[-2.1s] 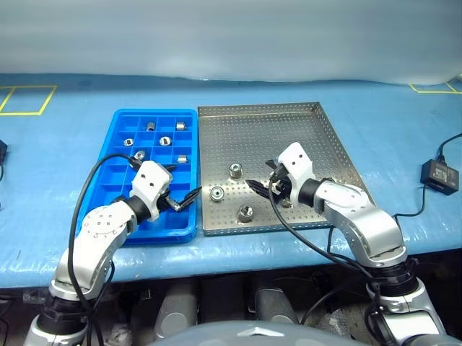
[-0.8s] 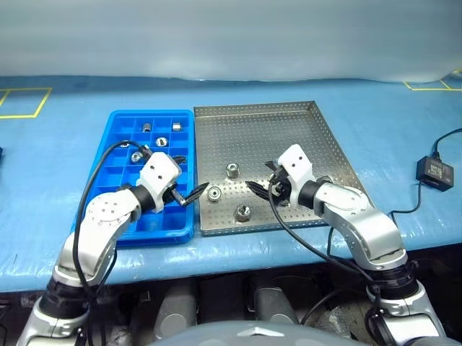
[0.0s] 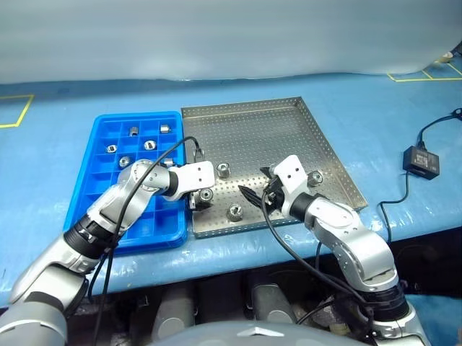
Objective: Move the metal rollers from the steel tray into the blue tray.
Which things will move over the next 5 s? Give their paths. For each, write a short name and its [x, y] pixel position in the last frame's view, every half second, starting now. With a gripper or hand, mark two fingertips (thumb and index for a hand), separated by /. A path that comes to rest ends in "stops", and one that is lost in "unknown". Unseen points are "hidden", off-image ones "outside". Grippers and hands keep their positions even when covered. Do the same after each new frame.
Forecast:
metal roller: [206, 195] [203, 194] [203, 194] [202, 193] [200, 193] [206, 185] [173, 173] [120, 165] [111, 172] hidden [101, 185]
metal roller: [315, 178] [310, 176] [309, 175] [309, 175] [307, 174] [306, 174] [312, 177] [320, 181] [321, 180] [322, 181] [314, 178]
left gripper: [204, 180]/[210, 204] [205, 183]/[209, 202] [204, 184]/[209, 200] [204, 185]/[208, 202] [201, 185]/[204, 201] [207, 177]/[211, 193] [170, 167]/[181, 178] [113, 163]/[130, 166] [108, 165]/[128, 166] [142, 145]/[174, 150] [215, 153]/[232, 165]
right gripper: [238, 185]/[260, 169] [238, 182]/[259, 166] [236, 180]/[258, 163] [235, 180]/[256, 162] [234, 179]/[256, 162] [228, 183]/[248, 166] [222, 187]/[240, 168] [219, 186]/[237, 166] [221, 181]/[241, 163] [224, 182]/[245, 164] [231, 188]/[251, 170]
human hand: outside [422, 220]/[420, 228] [403, 204]/[405, 214] [402, 204]/[406, 214] [399, 203]/[404, 213] [398, 202]/[403, 212] [406, 207]/[410, 218] [415, 215]/[418, 226] [414, 214]/[418, 226] [415, 215]/[419, 227] [407, 208]/[411, 219]

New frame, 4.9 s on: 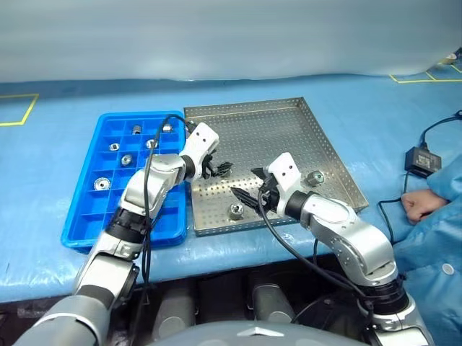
metal roller: [102, 185] [96, 188] [96, 188] [95, 188] hidden [136, 168] [135, 169] [113, 178] [110, 180] stops
metal roller: [224, 170] [220, 170] [222, 166] [199, 165] [137, 177] [105, 199] hidden [106, 223] [104, 225] stops
metal roller: [235, 211] [232, 211] [231, 210] [235, 211] [245, 212] [257, 216] [256, 216] [245, 213] [243, 211] [239, 200] [229, 177]
metal roller: hidden [271, 194] [271, 194] [271, 194] hidden hidden hidden [286, 200] [283, 199] [282, 198] hidden
metal roller: hidden [269, 168] [270, 168] [274, 170] [287, 174] [306, 180] [305, 180] [285, 173] [283, 171] stops
metal roller: [315, 178] [310, 176] [309, 175] [314, 178] [327, 184] [347, 195] [347, 195] [328, 182] [325, 180] stops
left gripper: [215, 151]/[233, 164] [215, 161]/[228, 172] [217, 160]/[229, 171] [193, 161]/[206, 171] [127, 175]/[147, 182] [97, 198]/[116, 203] [137, 154]/[170, 160] [239, 180]/[256, 202] [239, 192]/[253, 212] [236, 191]/[248, 205] [226, 169]/[240, 181]
right gripper: [230, 187]/[250, 170] [234, 189]/[255, 171] [234, 188]/[255, 171] [223, 192]/[242, 173] [200, 203]/[214, 177] [193, 208]/[206, 181] [208, 199]/[222, 174] [254, 192]/[275, 172] [257, 192]/[278, 174] [252, 193]/[273, 175] [242, 196]/[261, 176]
human hand: [408, 209]/[412, 220] [402, 204]/[406, 214] [401, 203]/[405, 214] [407, 208]/[411, 219] [422, 221]/[425, 233] [443, 244]/[447, 256] [443, 243]/[447, 254] [422, 219]/[426, 231] [418, 214]/[422, 226] [416, 211]/[420, 223] [415, 210]/[419, 222]

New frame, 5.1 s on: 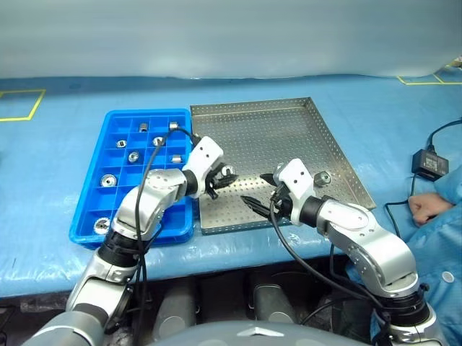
metal roller: [108, 181] [115, 177] hidden hidden [111, 180] [101, 185] [98, 188] [98, 188] [99, 187] [113, 180] [133, 169]
metal roller: [102, 226] hidden hidden hidden hidden [95, 231] [93, 233] [93, 234] hidden hidden hidden
metal roller: [227, 172] [160, 171] [142, 180] hidden hidden [120, 205] [118, 206] [117, 206] hidden hidden hidden
metal roller: hidden hidden hidden hidden hidden [275, 193] [275, 191] [275, 189] [248, 175] [209, 167] [174, 171]
metal roller: [281, 171] [287, 173] [291, 173] [293, 174] hidden [274, 169] [272, 168] [271, 167] hidden hidden [303, 179]
metal roller: [322, 179] [328, 182] [331, 183] [333, 184] hidden hidden hidden [312, 173] [313, 174] [325, 181] [346, 192]
left gripper: [224, 164]/[238, 176] [151, 167]/[170, 172] [133, 177]/[152, 180] [142, 169]/[167, 170] [191, 164]/[207, 171] [229, 166]/[242, 176] [228, 165]/[241, 175] [225, 165]/[239, 174] [199, 165]/[215, 174] [175, 175]/[192, 182] [160, 190]/[178, 196]
right gripper: [240, 196]/[259, 176] [220, 199]/[236, 177] [219, 195]/[236, 174] [227, 180]/[246, 162] [251, 176]/[273, 165] [276, 175]/[300, 171] [269, 182]/[291, 179] [265, 186]/[285, 184] [237, 175]/[255, 169] [198, 170]/[216, 161] [165, 175]/[180, 165]
human hand: [414, 210]/[419, 221] [420, 217]/[424, 228] [424, 221]/[428, 232] [427, 222]/[430, 234] [417, 213]/[421, 225] [406, 203]/[410, 214] [403, 201]/[407, 211] [402, 200]/[407, 211] [404, 201]/[408, 212] [419, 216]/[423, 227] [442, 239]/[446, 251]

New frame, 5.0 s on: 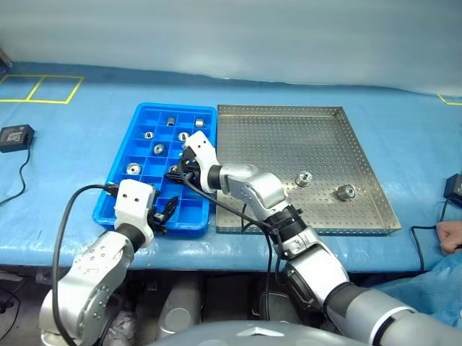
metal roller: [133, 169] [134, 168] [128, 171] [103, 184] [103, 183] hidden hidden [125, 172] hidden [117, 175] [118, 175]
metal roller: hidden [123, 210] [118, 214] [95, 229] [96, 228] hidden hidden hidden hidden [109, 217] [110, 216]
metal roller: hidden hidden [143, 192] [120, 202] [121, 202] hidden hidden [140, 193] hidden [133, 195] [134, 195]
metal roller: [174, 171] [180, 168] [175, 169] [149, 171] [169, 160] hidden hidden [251, 188] hidden [245, 184] [244, 178]
metal roller: [303, 179] [304, 180] [299, 177] [275, 169] [275, 169] [234, 175] [176, 187] [161, 209] [165, 215] hidden hidden
metal roller: [346, 192] [346, 194] [341, 191] [316, 177] [316, 177] [322, 180] [331, 185] [336, 188] [336, 188] [329, 185] [330, 186]
left gripper: [160, 190]/[178, 196] [183, 189]/[201, 196] [203, 174]/[219, 182] [231, 165]/[245, 176] [222, 170]/[237, 180] [183, 167]/[199, 174] [133, 164]/[151, 167] [132, 170]/[150, 173] [151, 167]/[170, 172] [195, 169]/[210, 177] [199, 178]/[214, 187]
right gripper: [165, 175]/[180, 165] [169, 165]/[182, 148] [221, 156]/[240, 145] [264, 166]/[286, 161] [265, 169]/[283, 165] [226, 177]/[242, 170] [169, 194]/[184, 182] [156, 210]/[171, 195] [175, 189]/[196, 172] [228, 185]/[247, 172] [232, 192]/[249, 178]
human hand: [442, 239]/[446, 251] [443, 242]/[448, 254] [398, 202]/[395, 207] [171, 138]/[163, 138] [174, 157]/[165, 155] [315, 191]/[311, 196] [430, 226]/[435, 235] [433, 232]/[439, 243] [432, 232]/[439, 243] [425, 226]/[433, 236] [425, 226]/[433, 237]

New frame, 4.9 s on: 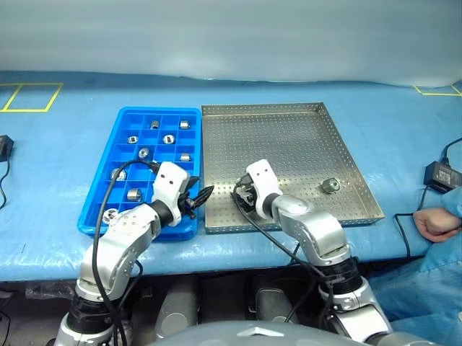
metal roller: [118, 174] [117, 175] [117, 175] [118, 175] [113, 177] [115, 176] [115, 177] [119, 175] [128, 170] [131, 168] [134, 167]
metal roller: [134, 195] [134, 195] [134, 195] [134, 195] [129, 197] [131, 196] [131, 196] hidden [143, 191] [145, 190] hidden
metal roller: [244, 181] [245, 164] [244, 151] [247, 151] [256, 182] [258, 184] [257, 187] [219, 159] [191, 156] [188, 155] hidden
metal roller: hidden hidden hidden hidden hidden hidden hidden [160, 216] [166, 213] [168, 212] [171, 211]
metal roller: [331, 186] [328, 184] [329, 184] [329, 185] [325, 182] [328, 183] [326, 183] [331, 185] [340, 190] [343, 193] [347, 196]
left gripper: [199, 177]/[214, 186] [199, 180]/[214, 189] [199, 180]/[214, 188] [199, 180]/[214, 188] [203, 180]/[217, 188] [197, 180]/[212, 188] [196, 180]/[212, 187] [172, 181]/[188, 188] [151, 182]/[168, 187] [149, 187]/[168, 192] [157, 185]/[175, 191]
right gripper: [232, 193]/[248, 179] [235, 187]/[252, 177] [235, 152]/[253, 147] [253, 146]/[275, 143] [253, 159]/[276, 155] [250, 175]/[270, 171] [246, 185]/[265, 182] [205, 157]/[223, 150] [175, 156]/[195, 147] stops
human hand: [426, 227]/[434, 237] [423, 224]/[431, 234] [314, 149]/[305, 150] [258, 147]/[249, 144] [248, 135]/[241, 136] [442, 218]/[441, 226] [435, 218]/[440, 228] [440, 223]/[445, 233] [455, 237]/[457, 246] [457, 242]/[458, 251] outside

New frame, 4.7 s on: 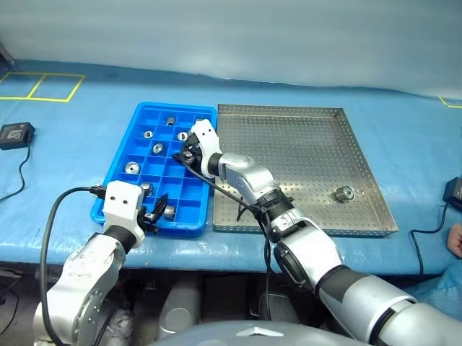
metal roller: [131, 168] [136, 166] [142, 164] [127, 171] [100, 183] [98, 185] [99, 184] [99, 184] [98, 185] hidden hidden
metal roller: hidden hidden [132, 201] [118, 210] [93, 227] [92, 228] [92, 227] [92, 227] [91, 228] hidden hidden
metal roller: [146, 190] hidden hidden [142, 191] [117, 203] [116, 204] [117, 204] [117, 203] [120, 202] [132, 196] [135, 194]
metal roller: [188, 155] hidden hidden hidden [148, 177] [147, 178] [148, 178] [148, 178] [151, 177] [162, 173] [165, 172]
metal roller: [168, 212] [172, 210] [176, 208] hidden hidden hidden hidden hidden hidden [155, 217] [159, 215]
metal roller: [344, 194] [349, 198] [354, 202] [352, 200] hidden [313, 177] [312, 174] [311, 171] [266, 152] [180, 161] [184, 190]
left gripper: [149, 188]/[167, 194] [162, 182]/[180, 189] [176, 177]/[193, 184] [204, 166]/[220, 174] [226, 166]/[240, 176] [226, 168]/[239, 179] [221, 169]/[235, 179] [216, 169]/[231, 179] [188, 172]/[203, 180] [136, 179]/[152, 185] [134, 177]/[151, 182]
right gripper: [173, 155]/[191, 146] [173, 156]/[193, 145] [174, 156]/[194, 144] [238, 156]/[259, 148] [297, 155]/[323, 154] [298, 167]/[324, 168] [299, 167]/[322, 168] [301, 166]/[320, 168] [256, 151]/[274, 147] [171, 167]/[186, 156] [174, 187]/[191, 177]
human hand: [458, 243]/[458, 252] outside outside outside [425, 211]/[423, 217] [424, 210]/[421, 216] [424, 210]/[421, 217] [424, 210]/[421, 217] [428, 214]/[425, 220] [440, 228]/[437, 234] [445, 233]/[441, 238]

